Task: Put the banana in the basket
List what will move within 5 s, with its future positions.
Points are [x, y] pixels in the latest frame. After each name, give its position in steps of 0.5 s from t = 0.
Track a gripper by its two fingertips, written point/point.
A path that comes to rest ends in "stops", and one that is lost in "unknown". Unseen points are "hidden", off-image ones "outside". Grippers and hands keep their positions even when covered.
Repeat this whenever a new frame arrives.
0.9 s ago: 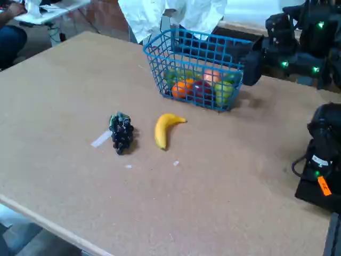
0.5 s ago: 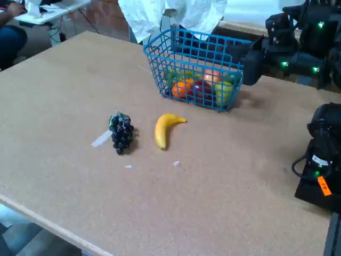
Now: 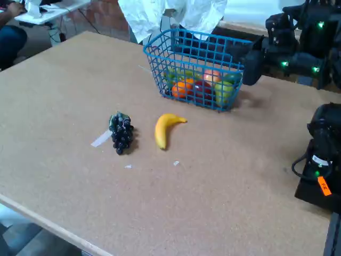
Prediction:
gripper: [226, 48]/[226, 48] [228, 33]/[228, 32] [200, 4]/[200, 4] [152, 41]/[163, 32] [145, 50]/[161, 46] [155, 71]/[172, 70] [155, 105]/[174, 105] [151, 104]/[170, 104] [156, 124]/[175, 124] [147, 127]/[165, 128] [150, 135]/[168, 135]

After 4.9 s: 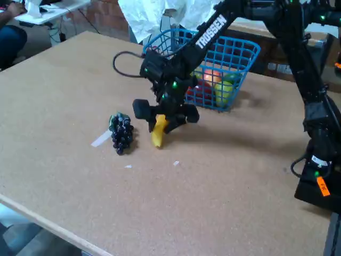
yellow banana: [161, 126] [159, 127] [150, 85] [141, 42] hidden hidden hidden [205, 37] [200, 27] [188, 67] [189, 69]
gripper: [149, 132]/[167, 132] [151, 135]/[163, 135] [136, 113]/[147, 114] [136, 24]/[147, 25] outside outside [202, 41]/[213, 39] [199, 42]/[208, 41] [193, 33]/[203, 32] stops

